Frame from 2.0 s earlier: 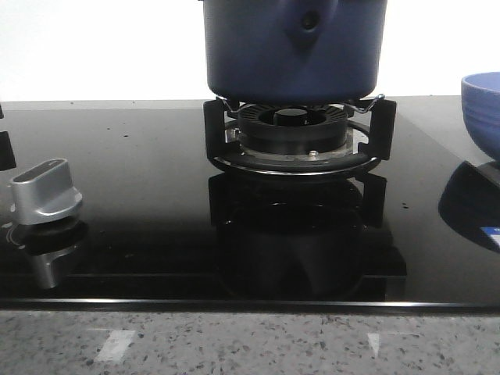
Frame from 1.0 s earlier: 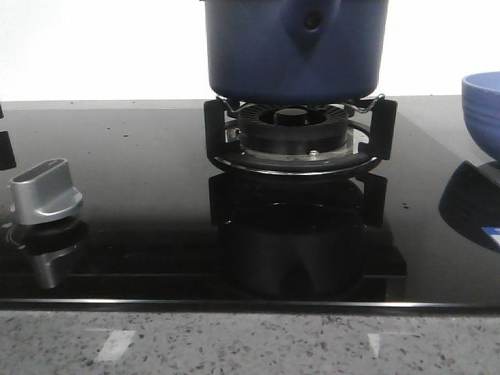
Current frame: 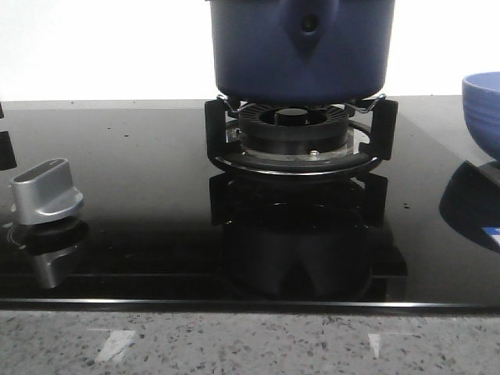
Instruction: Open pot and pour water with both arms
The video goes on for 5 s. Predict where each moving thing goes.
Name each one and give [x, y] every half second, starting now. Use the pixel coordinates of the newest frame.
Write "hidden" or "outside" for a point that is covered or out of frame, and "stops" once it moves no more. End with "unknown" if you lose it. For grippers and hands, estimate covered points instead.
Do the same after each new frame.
light blue bowl: [484, 114] [484, 114] [484, 114] [484, 114] [484, 114] [483, 114] [481, 114] [479, 113] [479, 113] [476, 66] hidden

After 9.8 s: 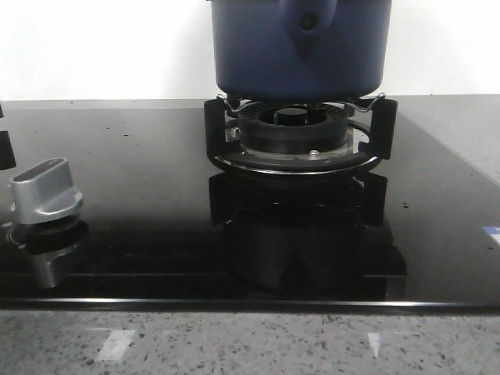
light blue bowl: hidden hidden hidden hidden hidden [485, 68] [486, 86] [487, 109] stops

